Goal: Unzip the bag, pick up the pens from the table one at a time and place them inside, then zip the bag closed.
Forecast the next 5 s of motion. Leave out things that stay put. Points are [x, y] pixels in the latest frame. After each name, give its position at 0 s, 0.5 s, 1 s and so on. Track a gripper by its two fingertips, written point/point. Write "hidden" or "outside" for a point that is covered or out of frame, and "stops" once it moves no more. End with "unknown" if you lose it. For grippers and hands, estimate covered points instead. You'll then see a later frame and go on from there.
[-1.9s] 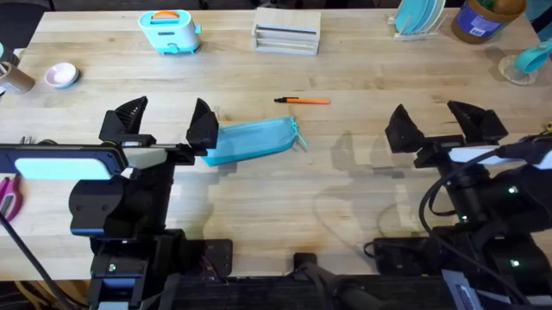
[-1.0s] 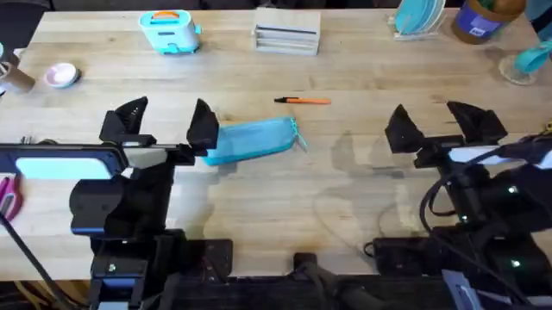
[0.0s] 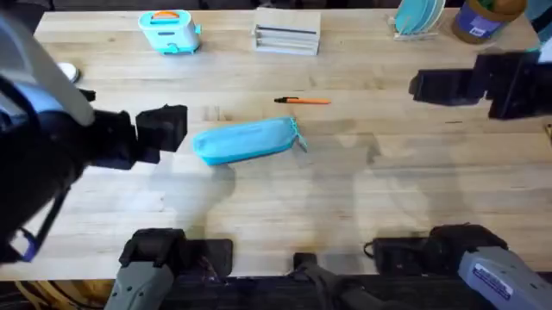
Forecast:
robot's left gripper: [97, 91]/[167, 102] [104, 95]/[167, 123] [120, 100]/[170, 139] [144, 111]/[178, 155] [179, 113]/[194, 154] [199, 120]/[204, 159] [207, 124]/[211, 158] [213, 138]/[213, 144] stops
robot's right gripper: [415, 84]/[464, 83] [414, 71]/[462, 74] [414, 72]/[463, 71] [413, 73]/[463, 68] [415, 66]/[465, 60] [415, 67]/[465, 57] [416, 61]/[467, 50] [416, 61]/[467, 50] [384, 73]/[421, 68] [311, 125]/[337, 117] [292, 142]/[317, 134]

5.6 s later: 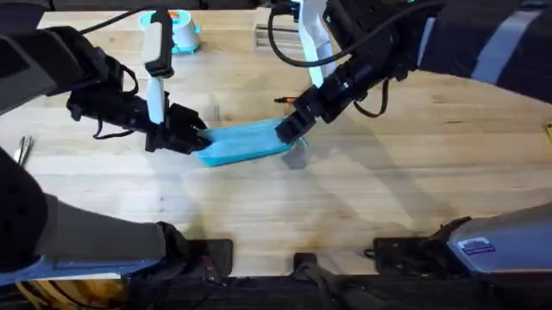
robot's left gripper: [213, 139]/[213, 139] [213, 138]/[213, 138] [213, 138]/[213, 138] [213, 138]/[213, 138] [214, 136]/[214, 137] [214, 137]/[214, 137] [214, 137]/[214, 137] [214, 136]/[214, 137] [214, 136]/[214, 136] [213, 127]/[215, 145] [210, 127]/[213, 160]
robot's right gripper: [282, 136]/[305, 117] [282, 135]/[303, 121] [291, 127]/[294, 124] [295, 125]/[295, 125] [289, 103]/[289, 103] [254, 116]/[254, 116] [220, 124]/[220, 124] [202, 128]/[202, 128] [209, 123]/[229, 106] [254, 92]/[285, 67] [258, 97]/[288, 70]

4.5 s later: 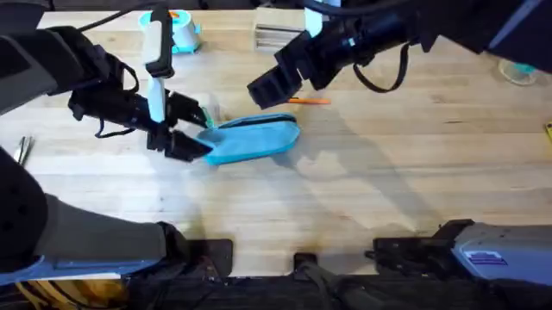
robot's left gripper: [213, 127]/[215, 145] [210, 127]/[213, 160] [156, 87]/[168, 132] [145, 86]/[160, 137] stops
robot's right gripper: [254, 92]/[285, 67] [258, 97]/[288, 70] [253, 94]/[279, 61] [255, 87]/[255, 87] [255, 122]/[255, 122] [247, 126]/[247, 126] [244, 137]/[244, 137] [245, 156]/[241, 120] [247, 144]/[246, 104] [309, 78]/[323, 33] [316, 88]/[329, 54]

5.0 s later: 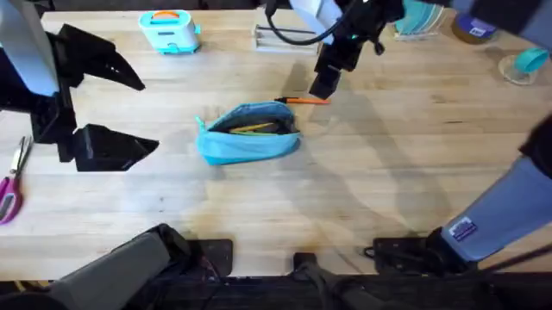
orange pen with black tip: [303, 101] [303, 101] [303, 101] [304, 90] [304, 78] [305, 67] [293, 46] [247, 106] [251, 115] [255, 124] [251, 129]
robot's left gripper: [145, 86]/[160, 137] [145, 86]/[160, 137] [145, 86]/[160, 137] [145, 86]/[160, 137] [145, 86]/[160, 137] [145, 86]/[160, 137] [150, 76]/[165, 131] stops
robot's right gripper: [316, 88]/[329, 54] [313, 106]/[324, 77] [312, 112]/[322, 84] [311, 116]/[321, 88] [314, 101]/[314, 100] [320, 77]/[320, 77] [312, 62]/[312, 62] [269, 113]/[269, 113] [274, 126]/[274, 126] [269, 127]/[269, 127] [263, 150]/[252, 124]

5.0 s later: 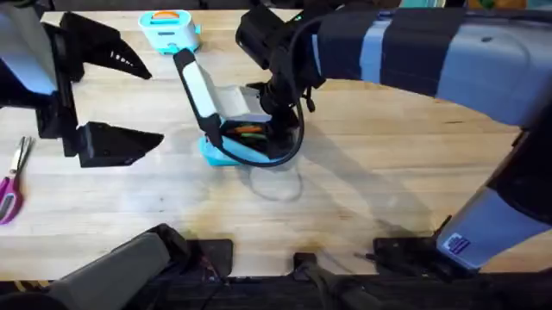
robot's left gripper: [151, 75]/[165, 131] [161, 83]/[166, 129] [171, 100]/[169, 136] [182, 115]/[176, 143] [182, 115]/[177, 143] [182, 115]/[177, 143] [182, 115]/[177, 143] [183, 109]/[179, 137] [187, 106]/[184, 134] [217, 104]/[212, 133] [221, 113]/[214, 138]
robot's right gripper: [263, 150]/[252, 124] [258, 150]/[252, 112] [218, 108]/[242, 76] [188, 105]/[223, 88] [187, 136]/[219, 119] [195, 133]/[205, 128] [198, 129]/[198, 129] [200, 113]/[200, 113] stops

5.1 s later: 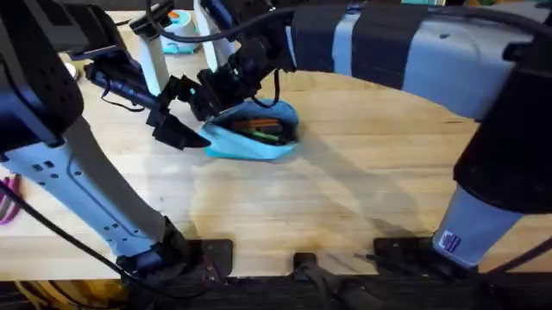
robot's left gripper: [219, 113]/[212, 138] [218, 125]/[218, 125] [224, 118]/[224, 118] [222, 121]/[222, 121] [219, 123]/[219, 123] [222, 112]/[215, 137] [222, 108]/[216, 135] [178, 83]/[181, 117] [175, 85]/[181, 119] [189, 98]/[193, 131] [188, 100]/[192, 133]
robot's right gripper: [200, 114]/[200, 114] [203, 111]/[203, 111] [229, 98]/[229, 98] [271, 95]/[271, 95] [278, 88]/[278, 88] [258, 84]/[296, 72] [255, 81]/[292, 70] [239, 82]/[279, 74] [220, 90]/[262, 86] [205, 94]/[250, 96] [206, 117]/[246, 120]

